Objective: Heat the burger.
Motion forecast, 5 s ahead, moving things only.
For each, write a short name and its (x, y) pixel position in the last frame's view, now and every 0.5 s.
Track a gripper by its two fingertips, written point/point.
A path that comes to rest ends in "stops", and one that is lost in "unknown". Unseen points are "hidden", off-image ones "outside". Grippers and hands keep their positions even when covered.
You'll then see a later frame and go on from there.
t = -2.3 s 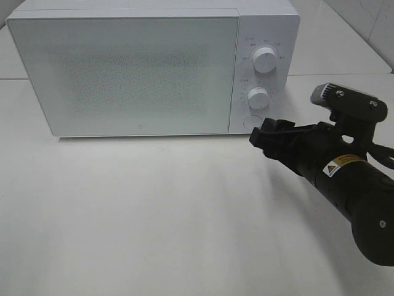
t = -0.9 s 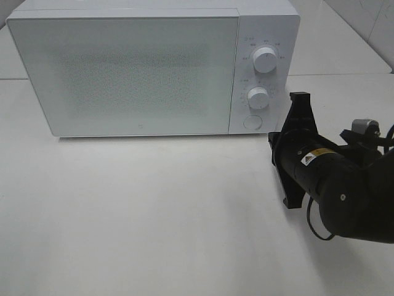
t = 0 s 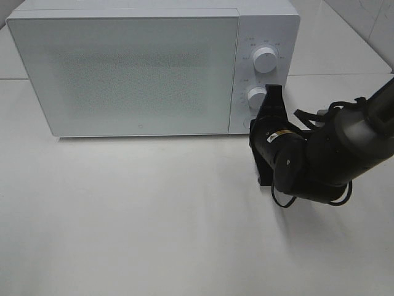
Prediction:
white microwave door: (130, 75) (130, 75) (130, 75) (130, 75) (123, 94) (96, 122) (87, 130) stops
right gripper: (254, 126)/(259, 125) (251, 124)/(256, 123) (250, 123)/(255, 122) (250, 122)/(254, 121) (249, 121)/(253, 120) (249, 121)/(253, 120) (250, 121)/(255, 119) (248, 127)/(257, 134) (245, 135)/(259, 154) (242, 143)/(262, 174) (263, 159)/(279, 160)

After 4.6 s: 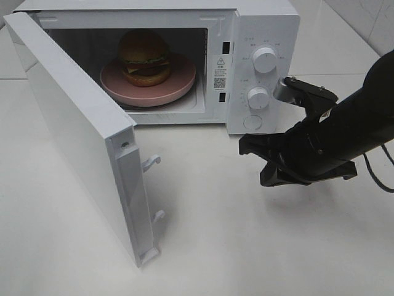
right gripper: (241, 146)/(262, 179) (271, 165)/(285, 153) (281, 158)/(340, 172) (277, 152)/(336, 165) (261, 145)/(309, 152) (232, 137)/(273, 144) (203, 128)/(237, 136) (182, 122)/(209, 131) (171, 119)/(193, 130) (163, 115)/(182, 125) (159, 108)/(177, 116)

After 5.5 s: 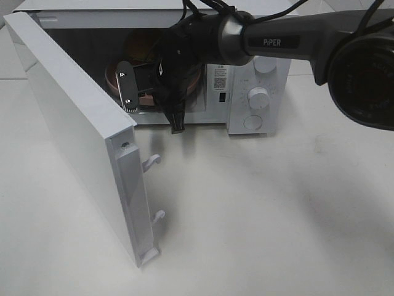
pink plate: (153, 79) (146, 84) (138, 92) (140, 95) (150, 101) (164, 112) (188, 127) (210, 139) (241, 153) (297, 159) (363, 143)
burger: (148, 57) (141, 61) (129, 68) (131, 71) (140, 75) (154, 82) (174, 95) (197, 105) (227, 115) (281, 118) (351, 101)
right gripper: (154, 102)/(172, 107) (154, 107)/(169, 113) (152, 115)/(167, 119) (161, 119)/(174, 122) (178, 126)/(188, 127) (200, 136)/(208, 139) (226, 147)/(232, 156) (242, 171)/(252, 178) (270, 195)/(281, 203) (325, 203)/(331, 216) (383, 183)/(384, 196)

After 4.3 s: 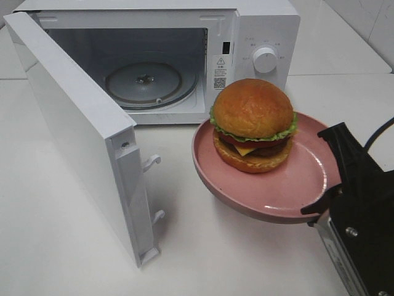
pink plate: (270, 165) (337, 149) (384, 137) (393, 134) hidden hidden (393, 215) stops
burger: (253, 125) (323, 108) (364, 98) hidden hidden hidden hidden hidden hidden hidden hidden
right gripper: (302, 211)/(310, 224) (360, 191)/(363, 204) (393, 179)/(393, 192) outside outside (387, 226)/(379, 239) (384, 232)/(375, 245) (380, 231)/(363, 246) (381, 218)/(357, 231) (384, 224)/(353, 201) (382, 201)/(392, 216)

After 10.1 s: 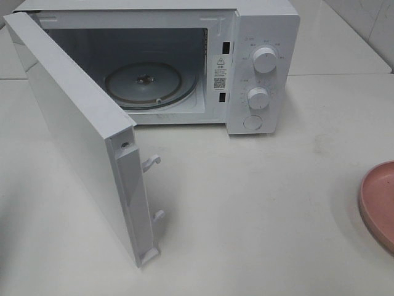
white microwave door: (86, 130) (86, 130) (86, 130) (87, 129) (101, 118) (123, 95) (129, 80) (130, 76) stops
left gripper: outside outside outside outside (76, 108)/(90, 139) (118, 88)/(141, 113) (149, 70)/(179, 88) (171, 67)/(205, 82) (177, 69)/(212, 83) (170, 78)/(204, 95) outside

